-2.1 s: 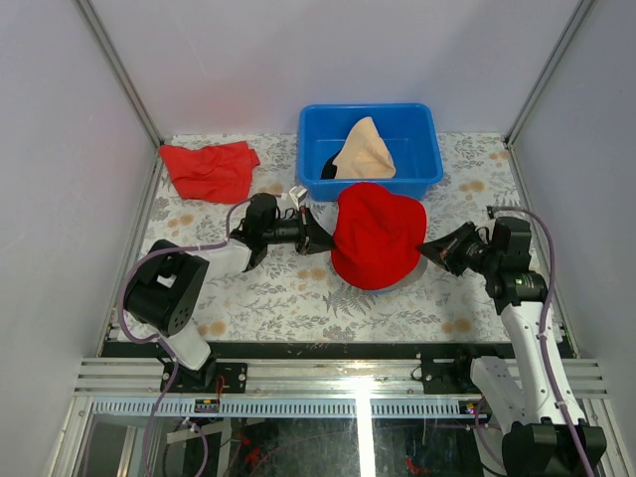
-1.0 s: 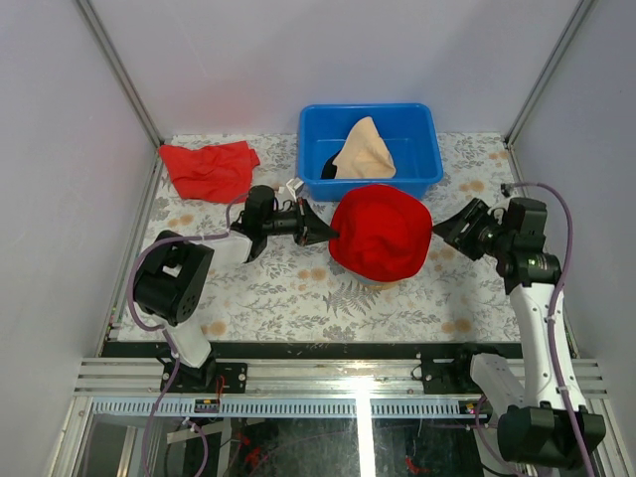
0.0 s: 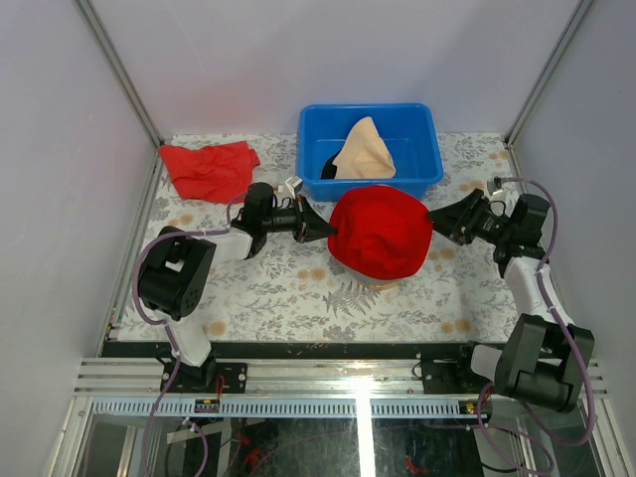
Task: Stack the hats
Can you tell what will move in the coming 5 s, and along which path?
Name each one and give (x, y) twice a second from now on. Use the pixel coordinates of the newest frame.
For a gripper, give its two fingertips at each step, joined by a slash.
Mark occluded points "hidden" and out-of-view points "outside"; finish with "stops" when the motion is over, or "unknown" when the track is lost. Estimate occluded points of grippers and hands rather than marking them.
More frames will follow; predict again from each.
red bucket hat: (381, 232) (380, 230) (382, 234) (378, 243) (375, 248) stops
robot's left gripper: (337, 229)/(337, 229) (338, 229)/(338, 229) (338, 227)/(338, 227) (335, 235)/(335, 235) (331, 244)/(331, 244) (330, 246)/(330, 246) (326, 251)/(327, 249) (312, 243)/(314, 239) (304, 180)/(312, 172) (298, 189)/(309, 180) (285, 177)/(296, 167)
robot's right gripper: (426, 214)/(430, 223) (415, 215)/(415, 215) (426, 218)/(426, 219) (418, 229)/(418, 229) (416, 236)/(416, 236) (412, 241)/(413, 241) (417, 258)/(419, 259) (423, 255)/(430, 260) (430, 184)/(441, 191) (391, 142)/(415, 151) (382, 153)/(406, 162)

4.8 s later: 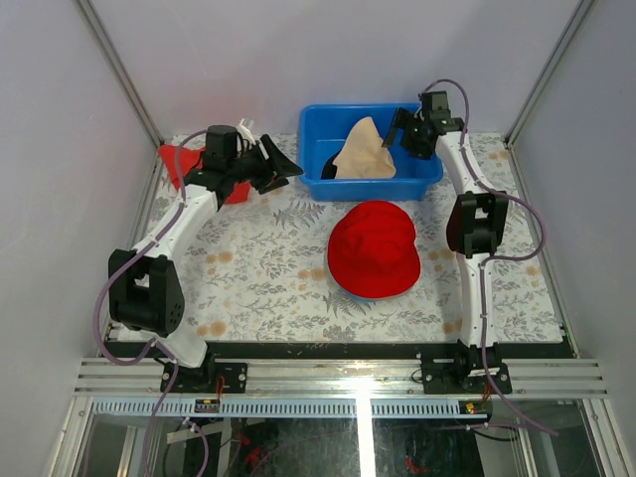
beige bucket hat: (364, 154) (363, 154) (358, 155) (354, 155) (355, 122) (374, 108) (401, 133) (411, 166) (408, 184) (407, 189) (417, 190)
robot's left gripper: (289, 179)/(300, 170) (283, 176)/(294, 167) (277, 174)/(287, 164) (273, 178)/(283, 168) (270, 176)/(280, 165) (271, 172)/(281, 161) (293, 153)/(300, 140) (345, 170)/(349, 154) (358, 193)/(360, 175) (376, 195)/(378, 176) (391, 183)/(391, 183)
robot's right gripper: (383, 146)/(408, 155) (375, 165)/(399, 174) (369, 166)/(385, 173) (371, 171)/(371, 171) (368, 114)/(368, 114) (384, 87)/(384, 87) (432, 105)/(432, 105) (431, 148)/(431, 148) (431, 160)/(431, 160) (430, 165)/(430, 165) (440, 167)/(440, 167)

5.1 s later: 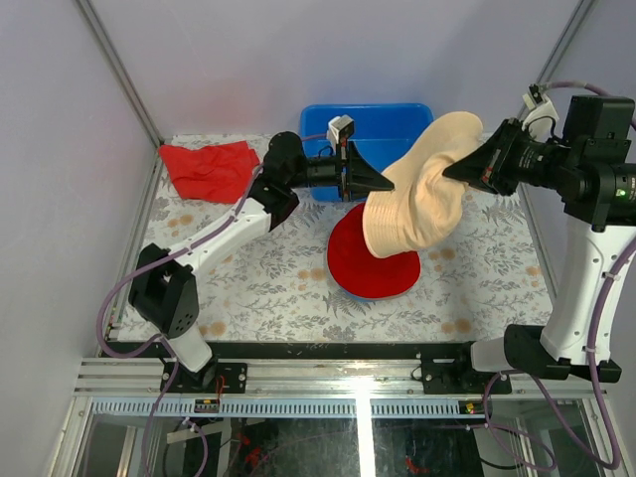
beige bucket hat: (420, 190) (416, 223) (385, 222) (371, 231) (373, 239) (372, 240) (372, 240) (373, 240) (372, 239) (373, 242) (372, 253)
robot's left gripper: (394, 184)/(394, 184) (396, 206)/(396, 206) (363, 199)/(363, 199) (338, 220)/(338, 220) (336, 231)/(336, 231) (331, 241)/(331, 241) (332, 239)/(332, 239) (334, 236)/(334, 236) (335, 235)/(335, 235) (335, 234)/(335, 234) (333, 246)/(333, 246)
robot's right gripper: (446, 172)/(446, 172) (443, 208)/(443, 208) (406, 211)/(406, 211) (393, 215)/(396, 217) (402, 207)/(427, 219) (425, 234)/(444, 249) (422, 234)/(428, 250) (424, 230)/(423, 241) (421, 238)/(421, 238) (424, 246)/(424, 246) (422, 261)/(422, 261)

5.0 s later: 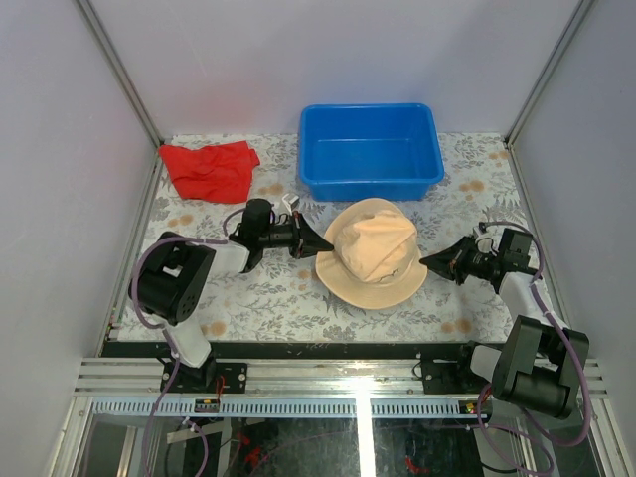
robot's left gripper: (333, 246)/(333, 246) (332, 247)/(332, 247) (327, 259)/(327, 259) (326, 263)/(326, 263) (300, 237)/(303, 232) (325, 217)/(328, 211) (336, 207)/(339, 200) (346, 209)/(347, 206) (339, 224)/(339, 224) (333, 235)/(333, 235) (332, 238)/(332, 238)
robot's right gripper: (422, 262)/(422, 262) (423, 259)/(423, 259) (414, 241)/(414, 241) (417, 228)/(417, 228) (424, 223)/(424, 223) (422, 225)/(422, 225) (421, 225)/(421, 225) (420, 225)/(420, 225) (416, 221)/(433, 231) (425, 234)/(435, 250) (420, 250)/(422, 257)

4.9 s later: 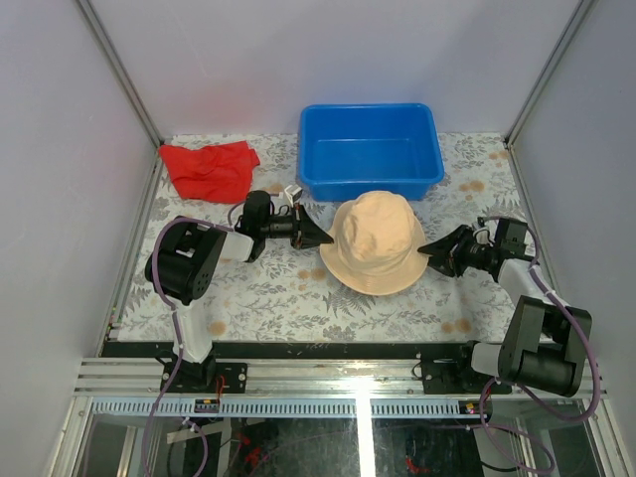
robot's left gripper: (332, 238)/(332, 238) (332, 241)/(332, 241) (328, 243)/(331, 238) (293, 222)/(302, 213) (213, 196)/(238, 182) (175, 254)/(205, 238) (183, 276)/(212, 264) (183, 257)/(215, 250) stops
robot's right gripper: (419, 249)/(422, 258) (420, 256)/(420, 256) (423, 248)/(426, 255) (438, 229)/(457, 252) (454, 234)/(479, 257) (433, 234)/(458, 254) (434, 233)/(460, 253) (447, 240)/(479, 251) (440, 261)/(471, 264) (452, 260)/(487, 263) (453, 259)/(488, 263)

